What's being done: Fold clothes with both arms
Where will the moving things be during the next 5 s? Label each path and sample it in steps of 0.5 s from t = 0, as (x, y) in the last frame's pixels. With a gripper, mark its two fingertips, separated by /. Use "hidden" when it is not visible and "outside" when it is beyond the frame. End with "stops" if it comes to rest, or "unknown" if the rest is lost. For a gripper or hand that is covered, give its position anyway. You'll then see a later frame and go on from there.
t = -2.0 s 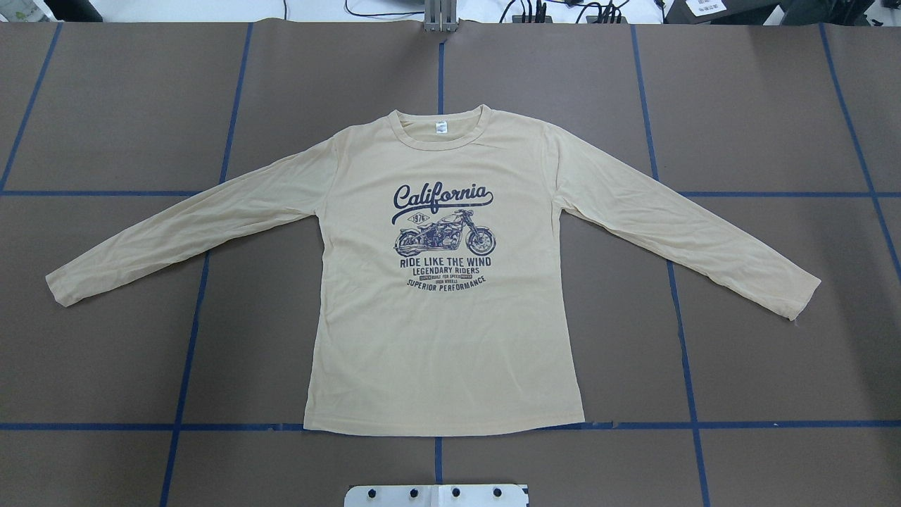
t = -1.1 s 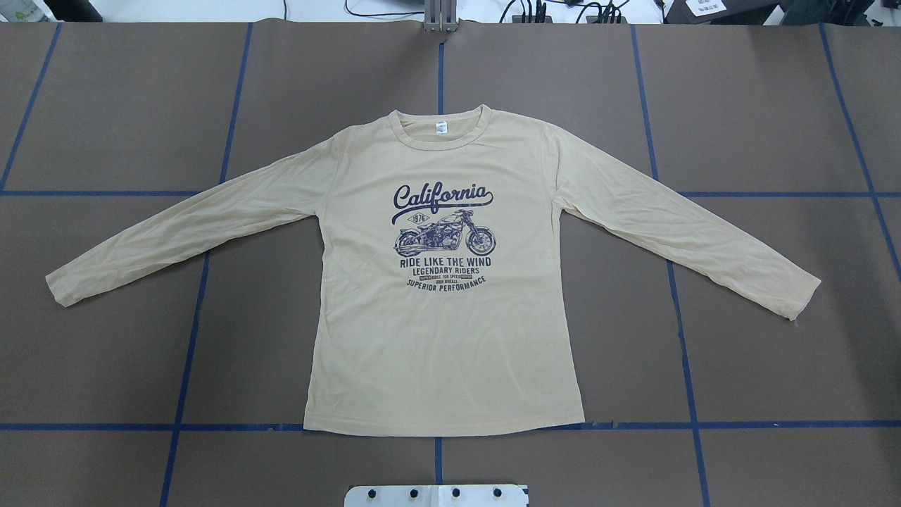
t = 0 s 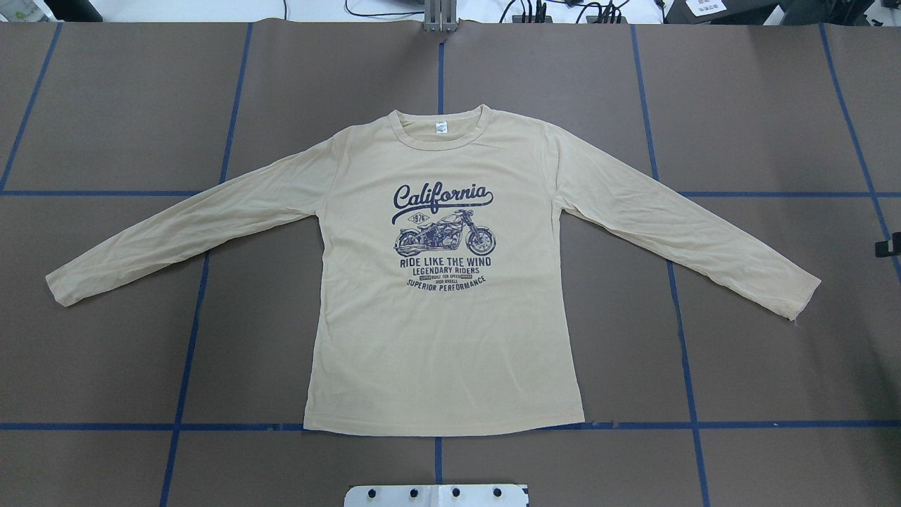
cream long-sleeved shirt: (442, 265) (442, 265) (442, 265) (442, 265) (442, 265) (440, 264) (433, 263) (420, 261) (405, 265) stops
robot's right gripper: (877, 251)/outside (815, 264)/(859, 269) (800, 268)/(824, 271) (802, 274)/(823, 277) (806, 278)/(816, 279) (795, 271)/(795, 271) (703, 185)/(703, 185) (571, 81)/(571, 81) (423, 74)/(423, 74) (330, 101)/(331, 102) (279, 71)/(312, 92)

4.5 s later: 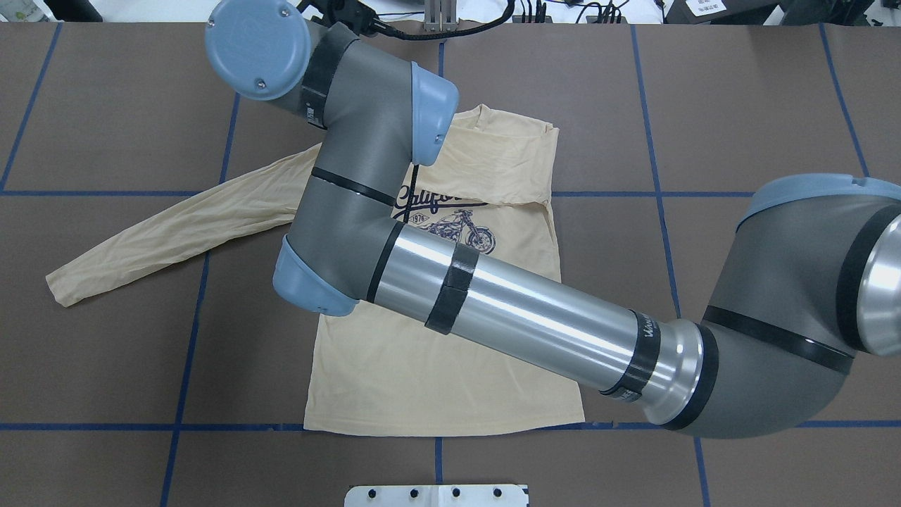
robot's left gripper: outside outside outside outside outside/(21, 247) outside/(35, 268) (16, 256)/(54, 284) (39, 277)/(70, 302) (56, 279)/(81, 300) (66, 287)/(74, 293) (81, 279)/(81, 279)
robot's right gripper: (332, 101)/(333, 102) (280, 74)/(310, 92) (331, 49)/(385, 79) (494, 48)/(552, 65) (704, 84)/(764, 86) (866, 140)/outside (888, 153)/outside stops

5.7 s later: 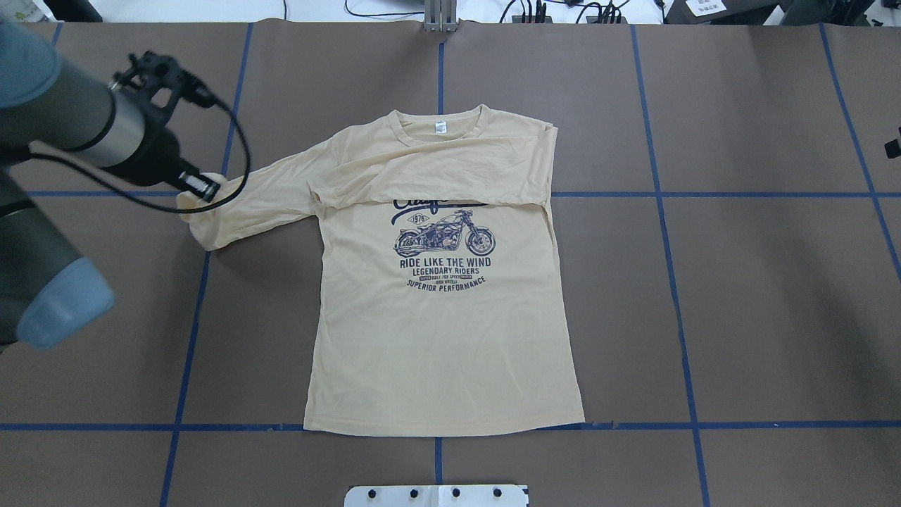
cream long-sleeved shirt: (424, 270) (435, 274) stops
robot's left gripper: (211, 193)/(211, 194) (335, 130)/(336, 130) (451, 122)/(451, 122) (541, 161)/(543, 161) (535, 171)/(579, 164) (419, 213)/(475, 213) (317, 265)/(373, 267) (282, 335)/(337, 341) (282, 407)/(338, 412) (301, 429)/(330, 432) (304, 432)/(327, 434)
robot's right gripper: (889, 152)/outside (890, 152)/outside (889, 152)/outside (888, 151)/outside (862, 142)/outside (783, 165)/(835, 178) (701, 233)/(756, 251) (629, 327)/(687, 345) (606, 370)/(666, 386) (582, 371)/(641, 387) (580, 371)/(639, 386)

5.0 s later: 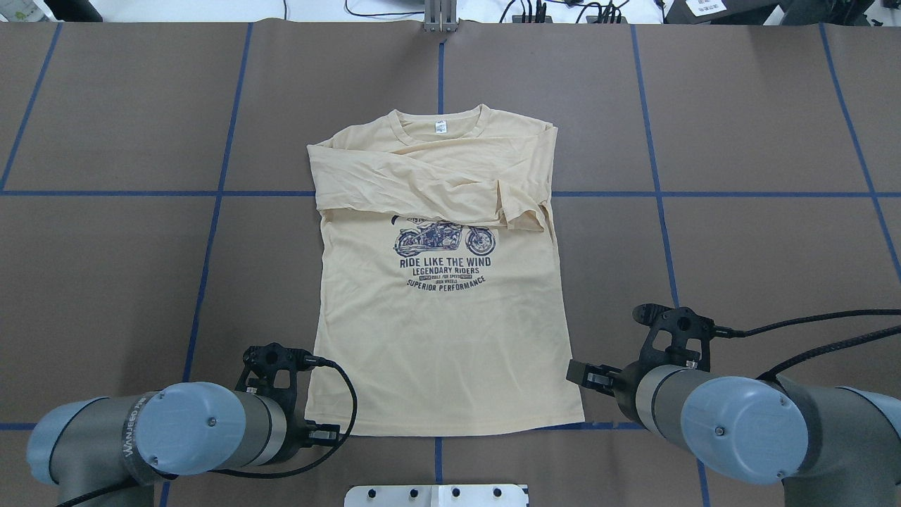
robot's left gripper: (304, 432)/(327, 434) (302, 425)/(323, 427) (299, 416)/(320, 418) (300, 420)/(320, 422) (313, 422)/(314, 422) (318, 421)/(318, 421) stops
robot's right gripper: (580, 371)/(639, 386) (580, 371)/(639, 386) (580, 371)/(639, 386) (580, 371)/(639, 386) (580, 371)/(639, 387) (573, 378)/(630, 395) (572, 397)/(608, 407) (573, 411)/(601, 419) (568, 416)/(593, 422) (570, 419)/(592, 424) (574, 422)/(581, 423)

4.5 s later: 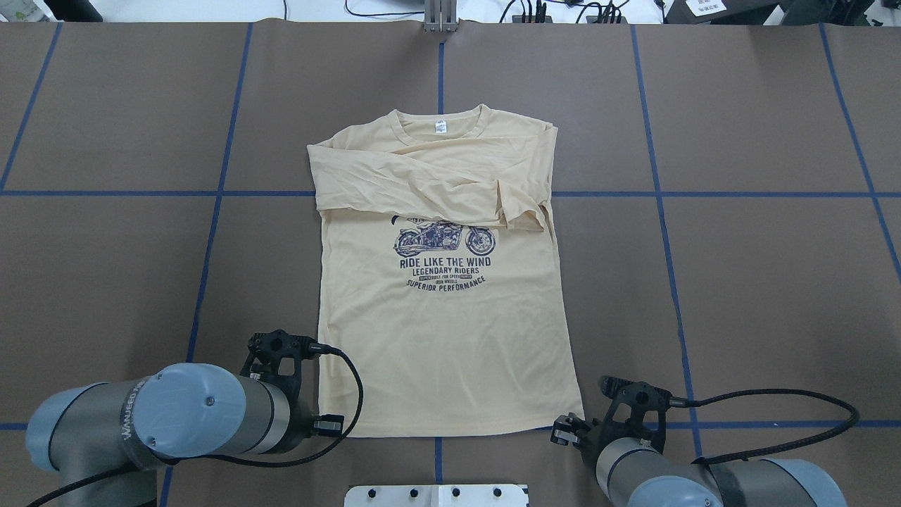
cream long-sleeved shirt: (441, 277) (441, 278) (441, 278) (442, 287) (448, 316) (452, 315) (452, 287) (452, 279) stops
robot's left gripper: (322, 425)/(322, 425) (322, 426)/(322, 426) (323, 425)/(323, 425) (318, 444)/(319, 444) (270, 474)/(270, 474) (310, 343)/(310, 343) (319, 245)/(319, 245) (324, 212)/(324, 212) (310, 203)/(341, 205) (299, 276)/(352, 283) (323, 334)/(356, 339)
robot's right gripper: (570, 419)/(592, 424) (574, 421)/(582, 423) (573, 415)/(573, 415) (599, 412)/(599, 412) (652, 452)/(653, 453) (590, 328)/(590, 328) (587, 220)/(588, 220) (584, 179)/(584, 179) (568, 159)/(592, 167) (584, 147)/(633, 161) (587, 146)/(636, 160)

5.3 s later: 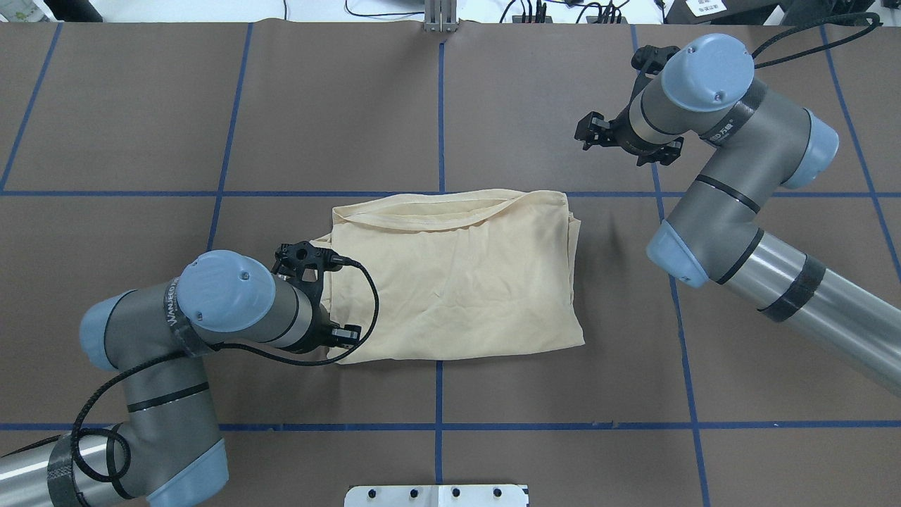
cream long-sleeved shirt: (452, 276) (452, 276) (452, 276) (430, 266) (398, 248) (395, 226) (393, 216) stops
robot's left gripper: (326, 338)/(350, 342) (328, 347)/(347, 350) (340, 350)/(341, 350) (297, 283)/(298, 283) (283, 166)/(284, 167) (339, 101)/(340, 101) (304, 107)/(334, 116) (272, 119)/(317, 134) stops
robot's right gripper: (587, 146)/(636, 160) (587, 146)/(636, 160) (586, 146)/(635, 160) (585, 147)/(634, 161) (583, 146)/(632, 161) (578, 144)/(627, 159) (533, 142)/(583, 159) (438, 158)/(487, 169) (428, 191)/(475, 187) (437, 208)/(482, 195) (474, 192)/(516, 171)

